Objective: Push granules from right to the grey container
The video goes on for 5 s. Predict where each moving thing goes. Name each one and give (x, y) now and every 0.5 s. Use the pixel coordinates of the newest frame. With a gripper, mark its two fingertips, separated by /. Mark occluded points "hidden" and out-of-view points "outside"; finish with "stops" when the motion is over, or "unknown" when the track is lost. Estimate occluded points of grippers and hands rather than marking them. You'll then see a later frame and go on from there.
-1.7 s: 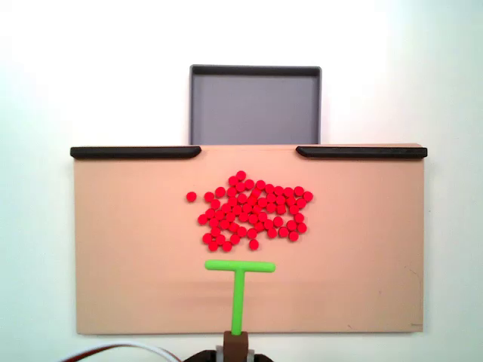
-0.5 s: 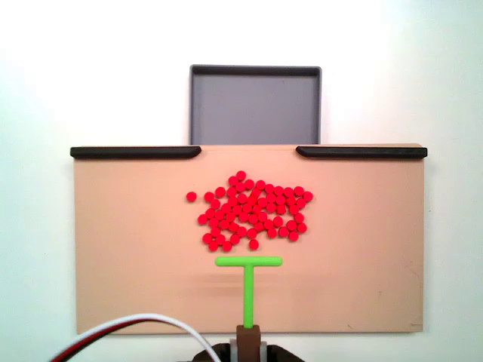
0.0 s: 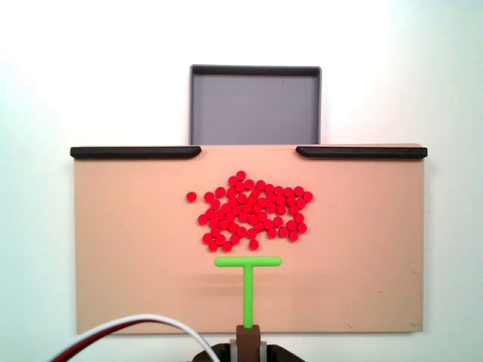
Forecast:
green T-shaped pusher: (248, 304) (262, 304) (275, 305) (289, 307) (303, 313) (321, 333) (371, 289) (396, 252) (384, 244) (376, 241) (370, 235)
gripper: (233, 341)/(263, 343) (250, 343)/(280, 343) (266, 345)/(297, 344) (285, 349)/(315, 344) (314, 360)/(342, 346) (349, 360)/(371, 354) (393, 321)/(413, 306) (415, 284)/(433, 264) (407, 273)/(421, 249) (402, 267)/(413, 243) (397, 258)/(407, 234)

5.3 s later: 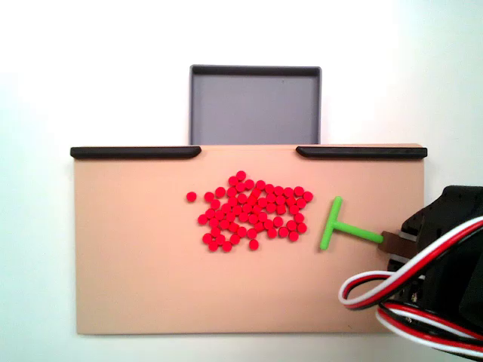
green T-shaped pusher: (365, 235) (365, 233) (362, 225) (355, 223) (348, 225) (341, 223) (339, 218) (336, 217) (329, 219) (325, 217) (323, 215)
gripper: (391, 256)/(401, 234) (392, 255)/(402, 232) (389, 247)/(399, 225) (381, 244)/(391, 222) (375, 247)/(384, 225) (366, 244)/(376, 222) (362, 241)/(374, 220) (358, 241)/(371, 221) (351, 242)/(364, 222) (346, 240)/(359, 221) (344, 240)/(358, 220)

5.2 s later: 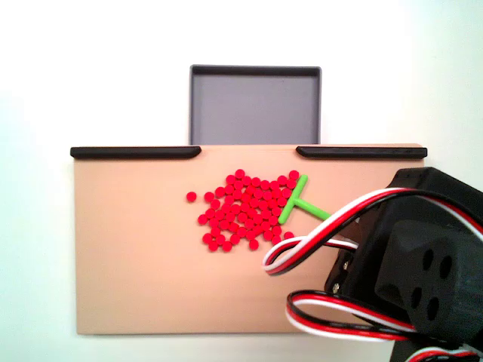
green T-shaped pusher: (323, 214) (319, 212) (313, 209) (312, 207) (311, 206) (306, 205) (311, 206) (313, 219) (289, 244) (265, 270) (247, 290)
gripper: (343, 240)/(357, 220) (338, 238)/(352, 219) (332, 235)/(347, 217) (331, 235)/(346, 216) (328, 233)/(344, 216) (322, 232)/(339, 215) (328, 234)/(344, 216) (330, 253)/(350, 234) (298, 284)/(324, 270) (263, 308)/(291, 300) (235, 327)/(265, 325)

